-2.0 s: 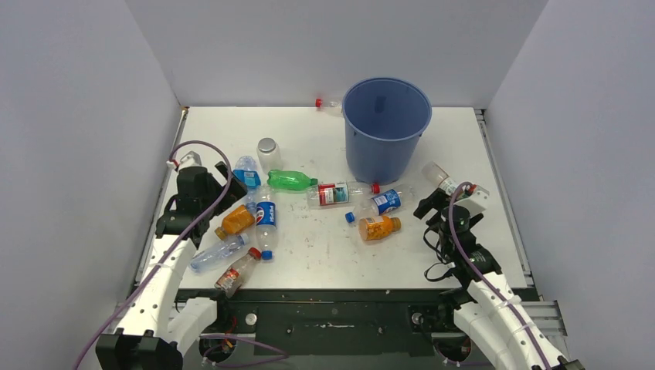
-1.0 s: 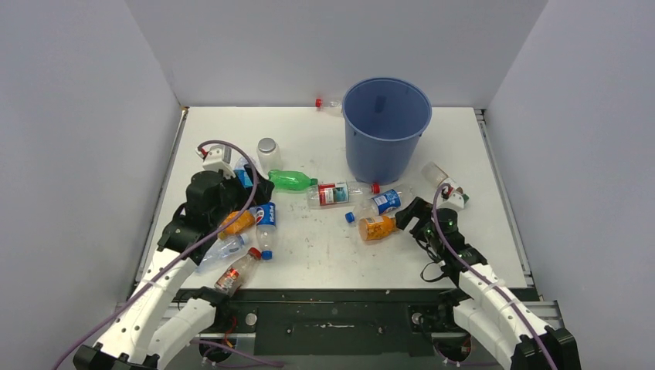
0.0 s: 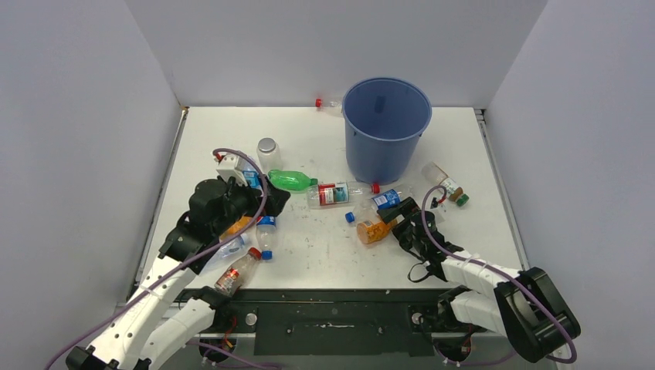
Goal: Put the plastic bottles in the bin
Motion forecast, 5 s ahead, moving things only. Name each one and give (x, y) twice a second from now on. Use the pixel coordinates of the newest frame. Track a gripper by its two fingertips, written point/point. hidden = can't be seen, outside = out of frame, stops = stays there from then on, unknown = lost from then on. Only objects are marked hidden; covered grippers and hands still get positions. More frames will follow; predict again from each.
orange juice bottle: (377, 230) (379, 236) (378, 238) (355, 225) (324, 228) (318, 215) (315, 218) (308, 212) (305, 208) (310, 205) (335, 177)
robot's left gripper: (261, 191)/(289, 193) (261, 191)/(288, 194) (261, 192)/(289, 196) (306, 204)/(317, 221) (314, 213)/(317, 235) (317, 218)/(319, 240) (317, 224)/(317, 235) (304, 212)/(309, 224) (305, 212)/(311, 224) (305, 213)/(312, 225) (288, 199)/(305, 217)
robot's right gripper: (379, 211)/(393, 229) (377, 218)/(387, 229) (376, 224)/(388, 230) (350, 220)/(359, 209) (318, 226)/(329, 210) (312, 216)/(324, 198) (303, 213)/(323, 190) (293, 193)/(319, 176) (298, 191)/(318, 182) (298, 192)/(309, 186) (328, 162)/(342, 155)

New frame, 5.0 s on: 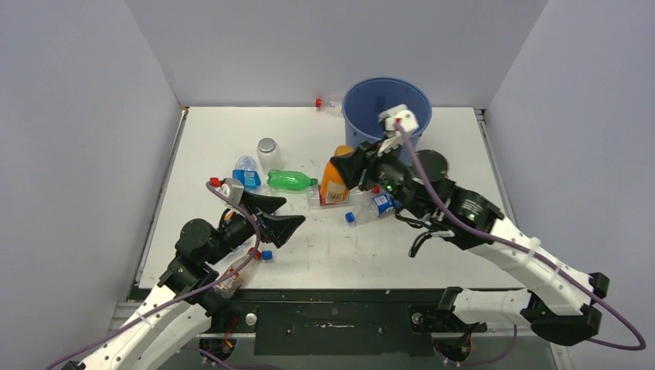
orange juice bottle: (337, 175) (405, 93) (397, 113) hidden hidden hidden hidden hidden hidden hidden hidden
clear bottle with green cap and brown neck: hidden hidden (445, 184) (445, 184) (445, 184) (445, 184) (445, 184) (440, 186) (424, 193) stops
robot's left gripper: (286, 199)/(304, 215) (273, 198)/(296, 206) (272, 198)/(296, 205) (271, 200)/(296, 206) stops
robot's right gripper: (334, 157)/(348, 150) (412, 72)/(430, 76) (403, 88)/(417, 92) (399, 90)/(430, 100) (422, 170)/(451, 182) (451, 187)/(470, 211) (462, 149)/(477, 174) (444, 170)/(458, 192) (432, 176)/(446, 198) (419, 184)/(438, 203) (419, 194)/(432, 204)

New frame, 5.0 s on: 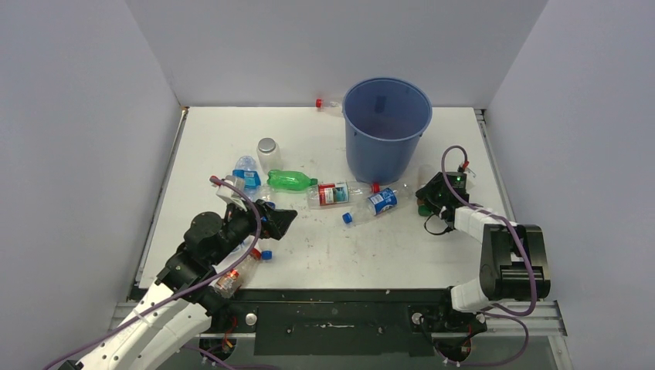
clear bottle with green cap and brown neck: (426, 191) (431, 176) (392, 173) (331, 205) (317, 209) (308, 209) (305, 210) (286, 197) (269, 185) (263, 183) (278, 173)
robot's left gripper: (272, 204)/(296, 211) (270, 203)/(294, 210) (273, 190)/(296, 200) (303, 179)/(313, 196) (295, 184)/(299, 211) (307, 188)/(313, 210) (313, 196)/(314, 205) (279, 179)/(278, 189) (246, 165)/(238, 171) stops
robot's right gripper: (420, 194)/(431, 204) (438, 179)/(450, 191) (387, 183)/(396, 179) (330, 233)/(336, 216) (320, 226)/(328, 210) (310, 233)/(319, 216) (310, 235)/(319, 217) (322, 231)/(335, 200) (310, 208)/(322, 184) (296, 200)/(305, 180) (294, 196)/(298, 186)

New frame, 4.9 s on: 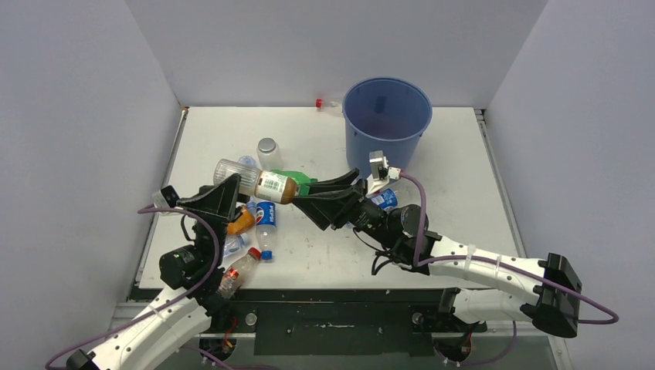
clear bottle with green cap and brown neck: (263, 183) (378, 106) (419, 90) hidden (402, 128) (394, 136) hidden hidden hidden hidden hidden
clear bottle with blue label and blue cap: (378, 204) (378, 204) (378, 204) (378, 204) (378, 204) (378, 204) (378, 204) (378, 204) (377, 205) (375, 207) (379, 220)
robot's left gripper: (249, 165)/(239, 172) (218, 163)/(238, 159) (227, 185)/(258, 180) (227, 185)/(257, 180) (228, 186)/(259, 181) (231, 187)/(263, 184) (243, 183)/(276, 183) (237, 187)/(269, 187) stops
robot's right gripper: (293, 195)/(297, 186) (386, 119)/(401, 120) (417, 88)/(433, 93) (411, 105)/(424, 108) (400, 105)/(427, 114) (418, 144)/(446, 153) (399, 200)/(421, 213) (399, 192)/(415, 210) (394, 182)/(407, 202) (391, 188)/(399, 199) (396, 204)/(404, 213)

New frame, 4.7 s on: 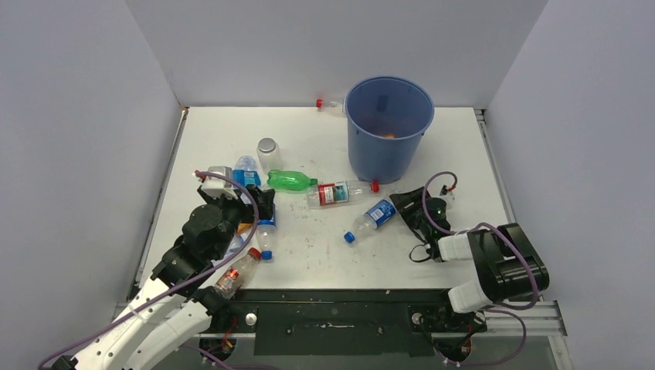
clear bottle with blue label and blue cap: (376, 217) (382, 223) (348, 235) (322, 243) (321, 243) (297, 221) (273, 198) (260, 185) (260, 184) (267, 179) (315, 152)
robot's left gripper: (241, 189)/(273, 189) (252, 189)/(281, 194) (321, 214)/(328, 234) (322, 211)/(327, 234) (326, 217)/(327, 229) (311, 211)/(311, 221) (254, 172)/(251, 174) (249, 169)/(244, 171) (251, 169)/(246, 170) (250, 169)/(242, 171) (207, 174)/(215, 168)
robot's right gripper: (392, 197)/(400, 208) (398, 194)/(405, 197) (353, 200)/(360, 192) (312, 217)/(318, 203) (307, 213)/(312, 198) (333, 204)/(345, 177) (326, 209)/(338, 188) (315, 202)/(324, 184) (307, 195)/(310, 184) (304, 190)/(306, 184) (363, 141)/(373, 136)

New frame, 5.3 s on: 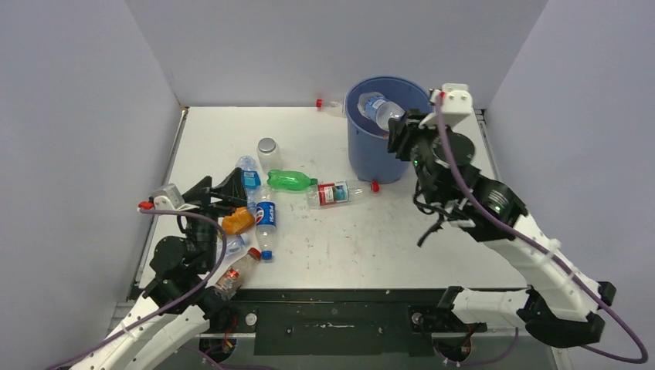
clear bottle with blue label and blue cap: (383, 111) (387, 116) hidden hidden hidden (394, 137) stops
clear bottle with red cap and red-teal label: (342, 193) (342, 193) (342, 193) (342, 193) (342, 193) (342, 193) (342, 194) (345, 195) (350, 198) (350, 200) (361, 195)
robot's left gripper: (209, 175)/(238, 167) (199, 182)/(232, 176) (212, 185)/(245, 182) (221, 185)/(254, 185) (227, 186)/(260, 186) (275, 186)/(304, 200) (313, 186)/(331, 211) (324, 187)/(333, 214) (327, 191)/(335, 214) (326, 201)/(333, 217) (331, 201)/(341, 217)
robot's right gripper: (395, 119)/(409, 119) (392, 113)/(403, 114) (371, 127)/(381, 127) (359, 116)/(386, 117) (382, 131)/(412, 129) (379, 210)/(401, 210) (383, 210)/(405, 210) (384, 217)/(406, 217) (383, 216)/(405, 217) (385, 216)/(407, 216) (386, 212)/(406, 205)

